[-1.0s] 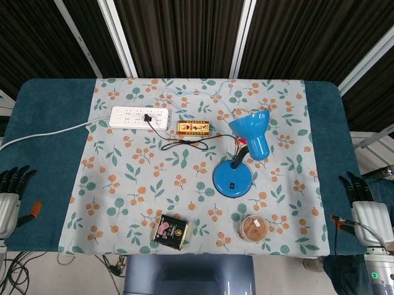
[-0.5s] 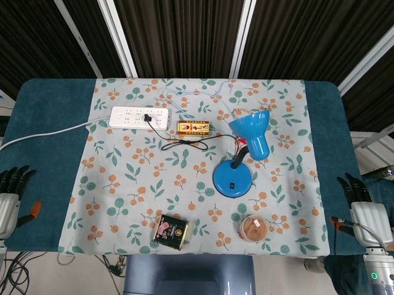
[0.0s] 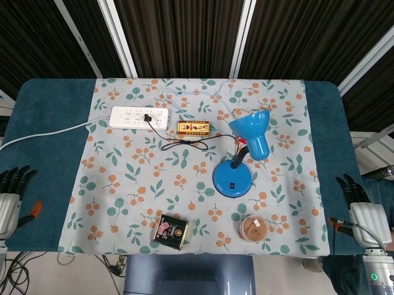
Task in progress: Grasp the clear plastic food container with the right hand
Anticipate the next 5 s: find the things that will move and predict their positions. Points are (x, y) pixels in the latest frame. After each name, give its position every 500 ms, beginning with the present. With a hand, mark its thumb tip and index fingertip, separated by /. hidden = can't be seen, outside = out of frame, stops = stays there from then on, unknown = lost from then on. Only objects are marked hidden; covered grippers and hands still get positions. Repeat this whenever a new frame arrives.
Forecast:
clear plastic food container: (254, 229) (254, 229) (252, 228) (245, 225) (243, 221) (243, 221) (242, 221) (242, 221) (242, 221) (243, 220) (242, 226)
right robot hand: (329, 219)/(336, 178) (302, 221)/(300, 186) (274, 211)/(265, 184) (253, 207)/(241, 185) (247, 200)/(234, 180) (246, 199)/(232, 184) (244, 199)/(230, 185) (244, 199)/(231, 186) (244, 198)/(231, 186) (246, 196)/(231, 186) (251, 194)/(241, 171)

